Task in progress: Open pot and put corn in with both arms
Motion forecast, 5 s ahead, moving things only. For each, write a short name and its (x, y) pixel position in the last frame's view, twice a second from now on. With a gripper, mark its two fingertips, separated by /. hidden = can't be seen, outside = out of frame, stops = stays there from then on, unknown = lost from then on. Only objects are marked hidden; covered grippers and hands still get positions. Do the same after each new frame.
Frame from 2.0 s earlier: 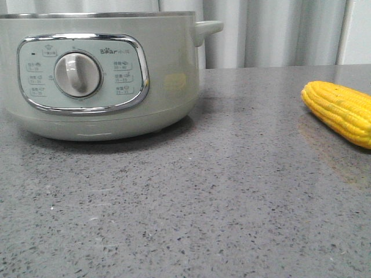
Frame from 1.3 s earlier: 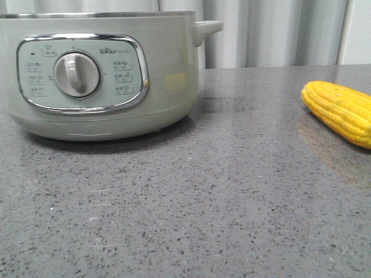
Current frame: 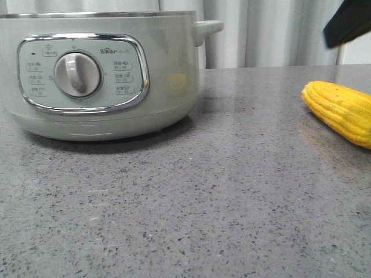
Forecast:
yellow corn cob: (343, 112) (342, 95) (268, 56) (145, 3) hidden hidden hidden hidden hidden hidden hidden
right gripper: (328, 46)/(370, 42) (329, 74)/(363, 68) outside outside outside outside outside outside outside outside outside

